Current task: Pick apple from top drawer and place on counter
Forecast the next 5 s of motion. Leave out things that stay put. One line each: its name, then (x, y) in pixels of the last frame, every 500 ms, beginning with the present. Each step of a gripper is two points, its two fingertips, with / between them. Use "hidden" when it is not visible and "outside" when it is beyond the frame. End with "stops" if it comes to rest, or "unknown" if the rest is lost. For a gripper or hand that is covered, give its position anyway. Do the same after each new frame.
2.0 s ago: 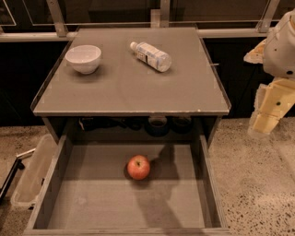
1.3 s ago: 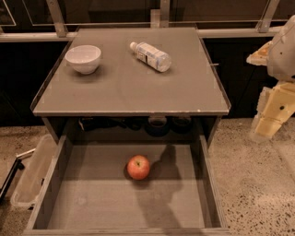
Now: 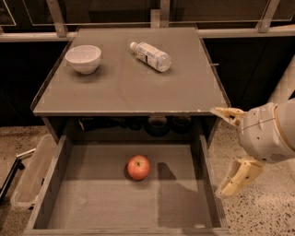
robot gripper: (211, 111)/(219, 195) (200, 118)/(205, 201) (188, 125)/(190, 206) (171, 133)/(169, 203) (163, 137)/(160, 201) (158, 141)/(154, 202) (153, 145)/(147, 202) (152, 142)/(143, 194) (150, 143)/(139, 190) (146, 147)/(134, 187) (143, 150)/(132, 183)

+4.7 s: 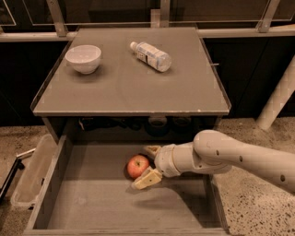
red apple: (139, 167) (138, 168) (138, 168) (139, 167) (144, 166) (151, 145) (158, 124) (161, 102) (159, 77) (161, 76) (164, 75)
robot gripper: (144, 148)/(133, 186) (142, 151)/(132, 182) (139, 154)/(132, 177) (140, 154)/(133, 178) (144, 152)/(138, 178) (151, 130)/(145, 157) (157, 108)/(151, 137) (161, 85)/(155, 114) (159, 61)/(153, 87) (162, 62)/(155, 84) (164, 63)/(158, 82)

